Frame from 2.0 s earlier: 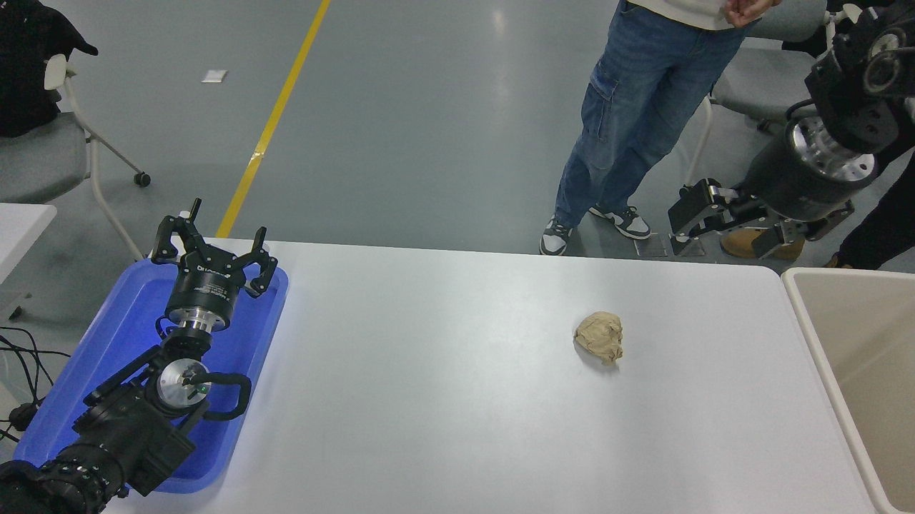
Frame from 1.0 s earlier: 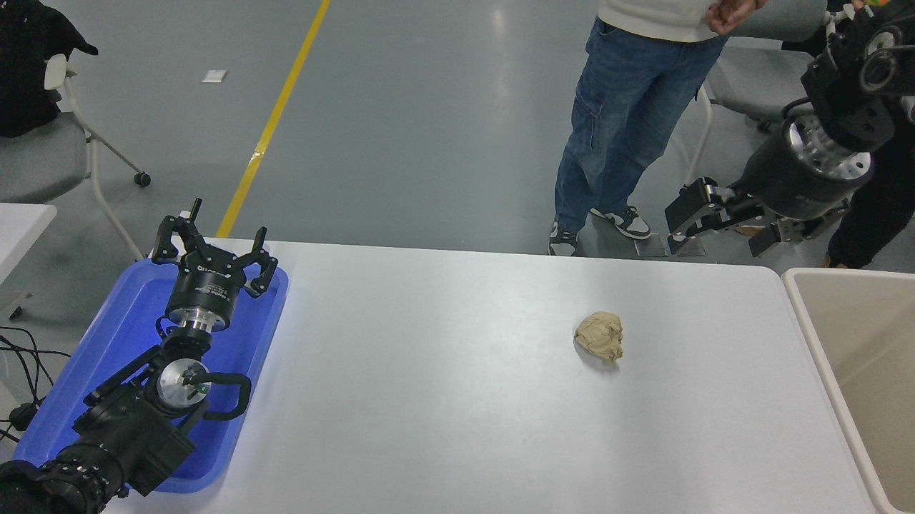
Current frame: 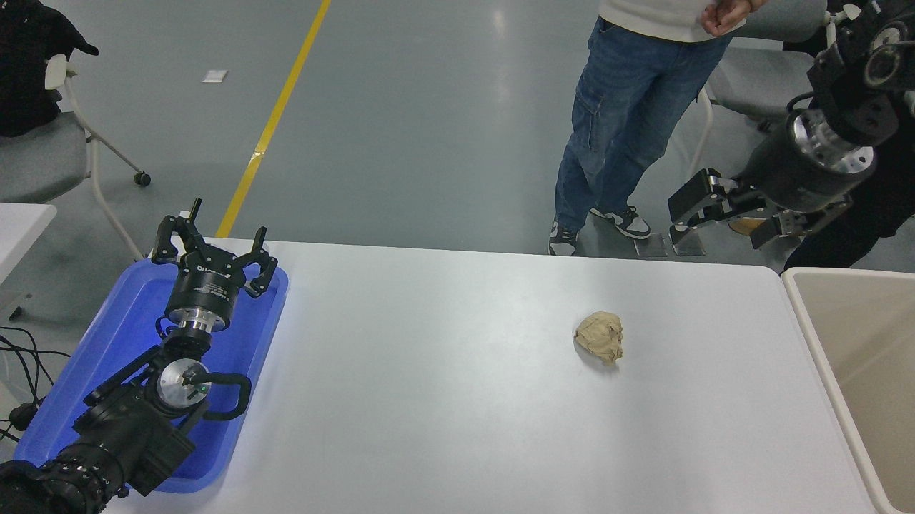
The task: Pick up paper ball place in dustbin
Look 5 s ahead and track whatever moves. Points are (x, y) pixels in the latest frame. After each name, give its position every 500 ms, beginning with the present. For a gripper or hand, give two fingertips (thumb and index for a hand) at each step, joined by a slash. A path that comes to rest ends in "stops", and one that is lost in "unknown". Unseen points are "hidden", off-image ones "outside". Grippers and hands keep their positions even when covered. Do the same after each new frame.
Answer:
crumpled brown paper ball: (599, 337) (599, 337) (599, 337) (599, 337) (599, 337) (599, 337) (599, 337) (599, 337) (606, 330) (639, 295) (700, 241)
left hand of person in white top: (718, 14)/(705, 30) (718, 14)/(705, 30) (717, 13)/(704, 29) (717, 13)/(705, 29) outside (709, 3)/(702, 16) (705, 4)/(696, 19) (722, 13)/(710, 35) (740, 14)/(726, 38) (746, 13)/(732, 37) (727, 21)/(713, 43)
right hand of person in white top: outside outside outside outside (695, 17)/(699, 34) (663, 22)/(669, 40) (646, 26)/(653, 44) (657, 42)/(665, 60) (673, 45)/(680, 64) (677, 44)/(686, 62) (682, 47)/(689, 66)
left hand of person in dark top: outside outside outside (885, 104)/(896, 140) (821, 75)/(815, 107) (830, 72)/(821, 105) (848, 106)/(831, 131) (860, 59)/(846, 72) (860, 44)/(847, 55) (858, 43)/(844, 53) outside
robot's right gripper: (679, 237)/(754, 242) (687, 226)/(760, 233) (655, 224)/(720, 232) (595, 250)/(651, 256) (575, 287)/(627, 292) (574, 301)/(625, 305) (575, 313)/(625, 317) (586, 323)/(616, 325) (599, 328)/(599, 328) (633, 292)/(633, 292) (698, 231)/(698, 231)

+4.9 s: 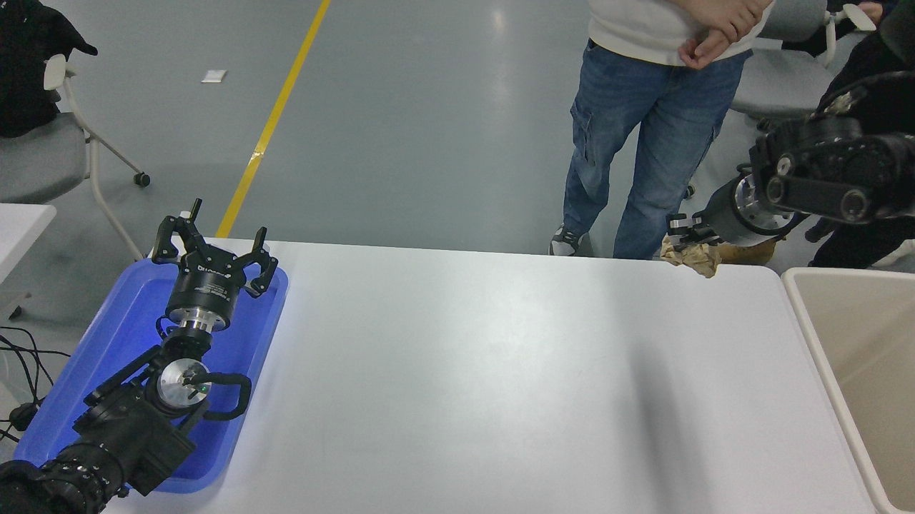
crumpled brown paper ball: (691, 253) (738, 196) (773, 162) (874, 205) hidden (904, 378) (906, 379) hidden hidden hidden hidden
colourful puzzle cube: hidden hidden hidden hidden hidden hidden hidden hidden hidden (798, 101) (809, 69)
left hand of person in white top: (751, 14)/(736, 39) (631, 47)/(621, 62) (576, 79)/(569, 90) (634, 95)/(627, 109) (592, 94)/(580, 104) (632, 117)/(621, 129) (641, 130)/(631, 142) (741, 137)/(727, 147) (817, 150)/(799, 162) (842, 152)/(823, 165) outside
left hand of person in dark top: outside outside outside outside outside outside outside outside (805, 140)/(798, 160) (804, 101)/(791, 124) (806, 58)/(798, 81)
right hand of person in dark top: outside outside outside outside outside outside outside outside outside (812, 90)/(805, 114) (819, 58)/(816, 82)
robot's right gripper: (686, 245)/(686, 245) (743, 170)/(743, 170) (771, 151)/(771, 151) (884, 181)/(884, 181) outside outside (889, 355)/outside (900, 341)/outside (896, 294)/outside (850, 214)/(833, 268) (864, 116)/(804, 166)

